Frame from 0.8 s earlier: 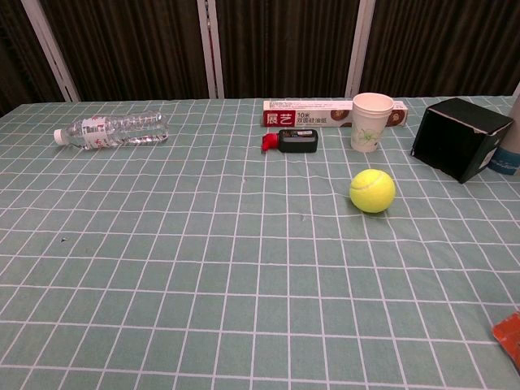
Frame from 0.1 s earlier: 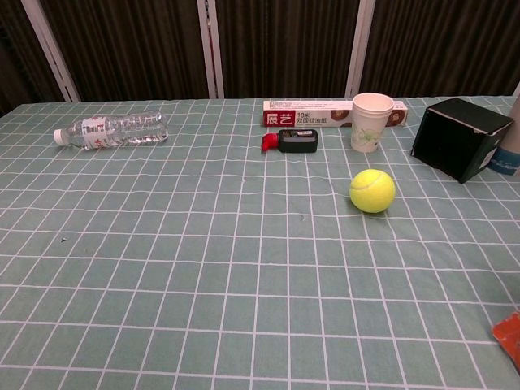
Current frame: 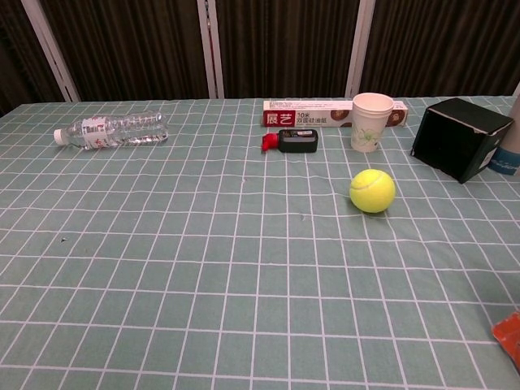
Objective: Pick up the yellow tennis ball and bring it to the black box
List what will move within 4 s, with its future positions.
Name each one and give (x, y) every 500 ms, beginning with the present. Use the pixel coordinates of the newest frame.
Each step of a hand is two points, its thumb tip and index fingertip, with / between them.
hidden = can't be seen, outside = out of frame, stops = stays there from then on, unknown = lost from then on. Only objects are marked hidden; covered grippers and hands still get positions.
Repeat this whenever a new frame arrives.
yellow tennis ball: (372, 191) (372, 191) (372, 191) (373, 192) (386, 182) (410, 167) (439, 151) (452, 142) (453, 138)
black five-fingered robot hand: outside (457, 216)/(465, 263) (407, 211)/(394, 252) (386, 207)/(357, 237) (394, 194)/(357, 216) (415, 179)/(373, 196) (444, 164)/(410, 183) (461, 154)/(438, 172) (466, 149)/(450, 161)

